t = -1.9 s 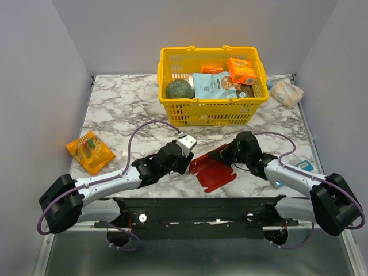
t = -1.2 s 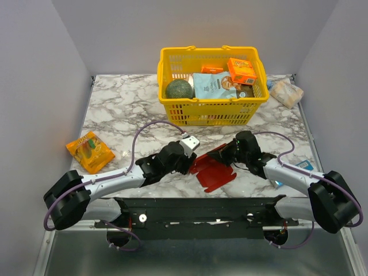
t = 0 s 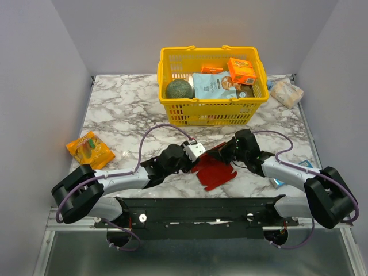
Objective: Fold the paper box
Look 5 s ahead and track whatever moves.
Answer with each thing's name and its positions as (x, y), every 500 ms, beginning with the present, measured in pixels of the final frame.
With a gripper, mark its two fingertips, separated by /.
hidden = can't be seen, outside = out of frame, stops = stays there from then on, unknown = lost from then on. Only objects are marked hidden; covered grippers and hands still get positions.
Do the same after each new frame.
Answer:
red paper box: (214, 167) (214, 167) (214, 167) (214, 167) (214, 167) (213, 164) (211, 158) (209, 155) stops
robot's left gripper: (191, 151)/(197, 160) (194, 153)/(199, 162) (196, 156)/(199, 161) (199, 156)/(200, 157) (199, 156)/(200, 158) (191, 144)/(205, 159) (174, 159)/(188, 161) (183, 163)/(189, 163) (191, 153)/(195, 153) stops
robot's right gripper: (207, 153)/(207, 153) (206, 153)/(206, 153) (206, 153)/(206, 153) (205, 153)/(205, 153) (205, 153)/(205, 153) (206, 150)/(206, 150) (209, 140)/(209, 140) stops

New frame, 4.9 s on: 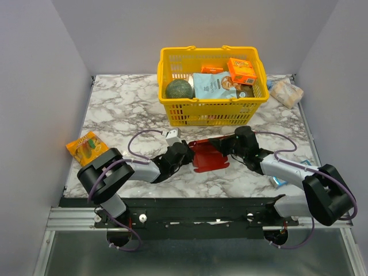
red paper box: (209, 154) (210, 153) (212, 152) (213, 152) (212, 154) (210, 155) (210, 155) (211, 156) (214, 157) (216, 160) (219, 161)
robot's left gripper: (189, 152)/(194, 151) (191, 150)/(195, 150) (192, 149)/(196, 149) (196, 149)/(200, 150) (191, 150)/(201, 153) (175, 141)/(188, 144) (171, 141)/(183, 143) (179, 143)/(189, 145) (187, 146)/(197, 149) (188, 149)/(198, 153) (191, 152)/(200, 157)

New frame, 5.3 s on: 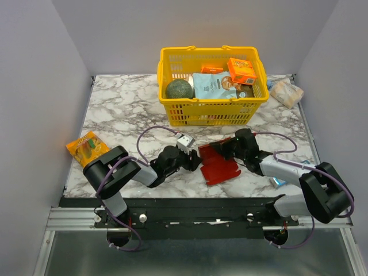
red paper box: (219, 162) (219, 162) (219, 162) (219, 162) (219, 161) (219, 161) (219, 160) (217, 160) (216, 160) (214, 160) (208, 171)
robot's left gripper: (195, 153)/(203, 159) (197, 152)/(205, 157) (197, 153)/(205, 158) (196, 152)/(205, 156) (196, 151)/(205, 156) (195, 150)/(204, 154) (198, 148)/(207, 152) (199, 146)/(205, 148) (200, 145)/(201, 146) (197, 146)/(198, 146) (191, 150)/(191, 151)
robot's right gripper: (210, 145)/(210, 145) (212, 147)/(212, 147) (214, 148)/(214, 148) (215, 148)/(215, 148) (215, 148)/(215, 148) (216, 147)/(216, 147) (216, 147)/(216, 147) (216, 147)/(216, 147) (215, 147)/(215, 147) (217, 150)/(217, 150) (224, 144)/(232, 149)

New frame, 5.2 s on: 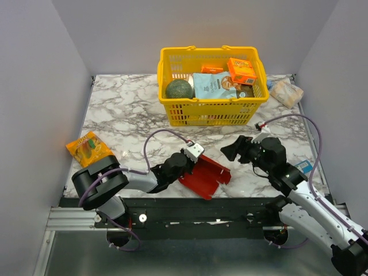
red paper box: (205, 175) (200, 187) (198, 189) (198, 189) (198, 189) (200, 187) (202, 185) (204, 182) (202, 179) (200, 176) (199, 176)
robot's left gripper: (197, 156)/(198, 157) (199, 168)/(199, 169) (197, 170)/(198, 170) (196, 170)/(197, 170) (197, 169)/(197, 170) (198, 167)/(198, 168) (199, 165)/(200, 165) (198, 164)/(198, 164) (187, 159)/(187, 159) (185, 159)/(185, 159) (184, 158)/(184, 159)
robot's right gripper: (222, 149)/(234, 149) (213, 168)/(224, 162) (209, 183)/(218, 176) (207, 185)/(212, 181) (208, 184)/(211, 182) (209, 182)/(212, 180) (211, 180)/(214, 178) (211, 179)/(216, 176) (211, 164)/(223, 163) (210, 165)/(221, 165) (207, 163)/(216, 163)

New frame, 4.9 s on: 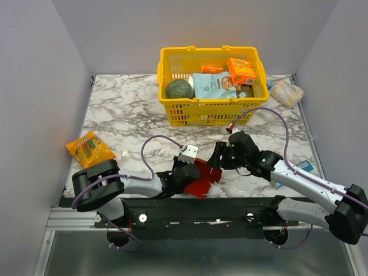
red paper box: (200, 176) (199, 176) (199, 175) (198, 170) (195, 168) (193, 168) (192, 170) (195, 168) stops
robot's left gripper: (184, 159)/(184, 159) (184, 158)/(184, 159) (184, 159)/(184, 159) (182, 155)/(182, 155) (178, 155)/(178, 155) stops
robot's right gripper: (207, 163)/(217, 163) (207, 164)/(216, 164) (208, 164)/(217, 164) (206, 155)/(220, 156) (215, 162)/(221, 162) (216, 158)/(217, 158) (212, 154)/(214, 154) (214, 154)/(219, 154) (212, 154)/(221, 157) (207, 148)/(212, 150) (206, 152)/(212, 153)

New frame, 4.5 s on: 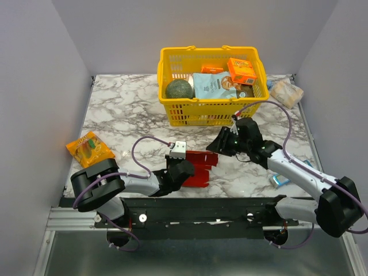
robot's left gripper: (177, 155)/(178, 155) (178, 155)/(178, 155) (178, 155)/(178, 155) (176, 156)/(176, 156) (176, 161)/(176, 161) (175, 162)/(175, 162) (178, 162)/(178, 162) (181, 157)/(181, 157) (179, 152)/(179, 152) stops
robot's right gripper: (207, 148)/(212, 150) (206, 152)/(212, 153) (203, 152)/(208, 154) (199, 153)/(203, 156) (198, 155)/(200, 156) (197, 154)/(197, 155) (199, 153)/(201, 155) (211, 154)/(217, 157) (210, 165)/(216, 167) (205, 161)/(211, 162) (207, 162)/(214, 164)

